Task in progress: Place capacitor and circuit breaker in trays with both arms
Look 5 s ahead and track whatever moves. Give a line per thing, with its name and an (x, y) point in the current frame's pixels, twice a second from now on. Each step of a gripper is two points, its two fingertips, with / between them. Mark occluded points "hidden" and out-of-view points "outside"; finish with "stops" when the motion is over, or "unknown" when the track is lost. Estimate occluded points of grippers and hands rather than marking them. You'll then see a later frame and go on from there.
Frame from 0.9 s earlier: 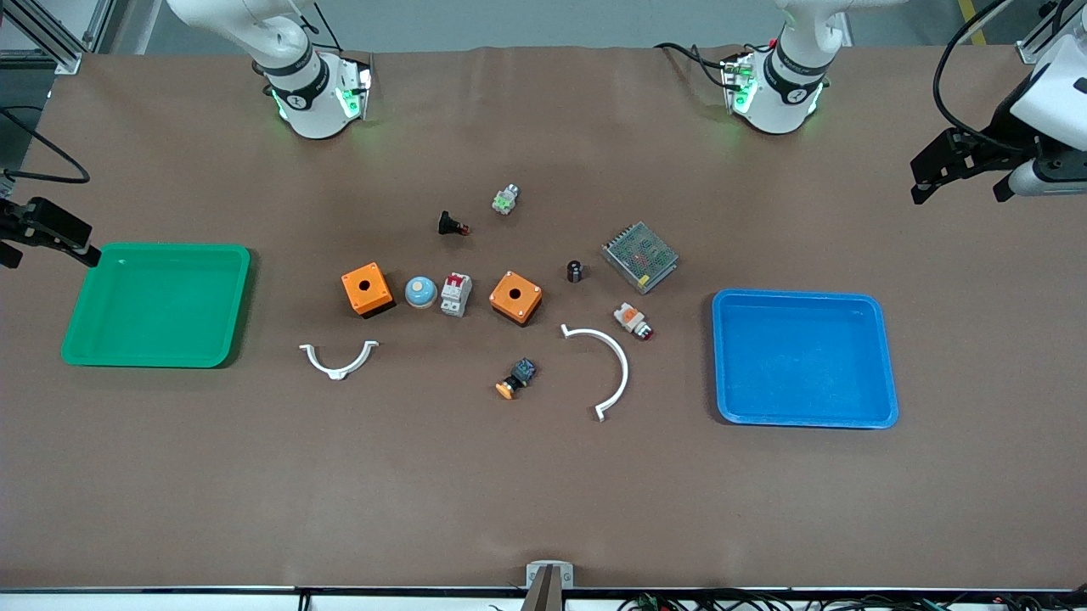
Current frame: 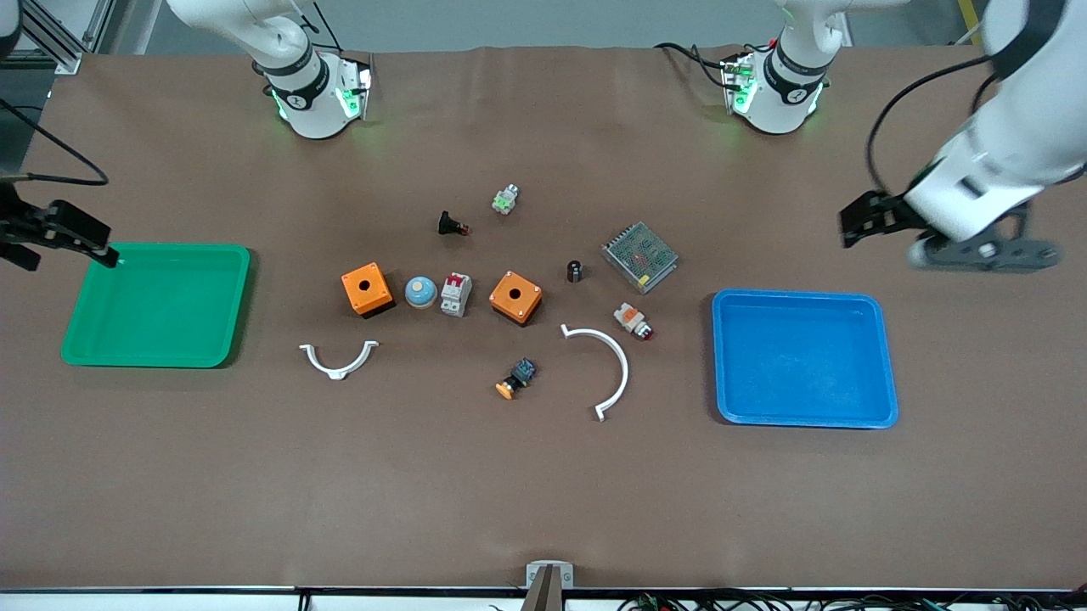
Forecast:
white and red circuit breaker: (455, 294) (455, 294) (455, 294) (455, 294) (455, 294) (455, 294) (449, 292) (411, 283) (294, 278) (177, 274) (157, 279)
small black cylindrical capacitor: (574, 270) (574, 270) hidden hidden hidden hidden hidden hidden hidden (820, 343) (809, 350)
robot's left gripper: (844, 243)/(913, 246) (685, 272)/(743, 269) (586, 280)/(635, 268) (559, 278)/(599, 265) (558, 281)/(587, 270) (558, 278)/(584, 269) (563, 276)/(578, 271) (581, 292)/(597, 286) (719, 336)/(737, 330) (816, 345)/(833, 341) (800, 351)/(816, 349)
robot's right gripper: (42, 265)/(115, 262) (209, 276)/(268, 272) (370, 274)/(421, 276) (413, 280)/(459, 284) (419, 290)/(463, 294) (433, 290)/(469, 294) (445, 292)/(463, 294) (395, 274)/(415, 277) (214, 273)/(236, 274) (140, 274)/(162, 272) (138, 279)/(159, 277)

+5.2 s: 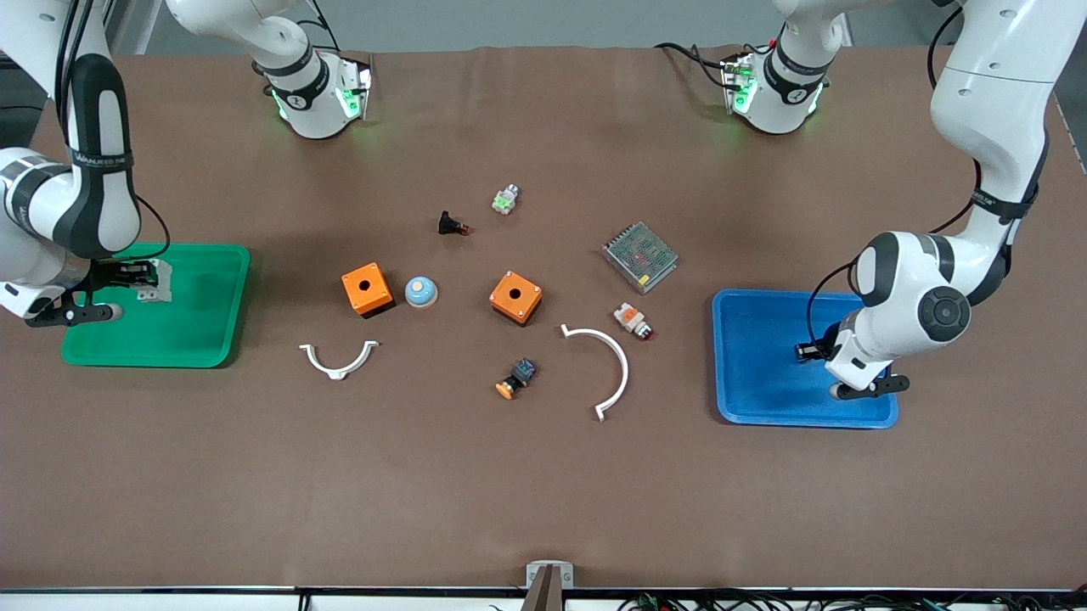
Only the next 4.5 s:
robot's left gripper: (799, 356)/(816, 353) (813, 377)/(858, 369) (892, 343)/(955, 337) (909, 270)/(986, 268) (917, 218)/(994, 218) (909, 195)/(983, 196) (889, 191)/(963, 194) (898, 191)/(973, 193) stops
robot's right gripper: (133, 282)/(154, 280) (144, 295)/(163, 292) (143, 299)/(163, 297) (99, 315)/(144, 307) (104, 301)/(162, 299) (138, 267)/(199, 269) (123, 257)/(184, 257) (99, 260)/(161, 262) (82, 260)/(146, 264) (67, 260)/(132, 264)

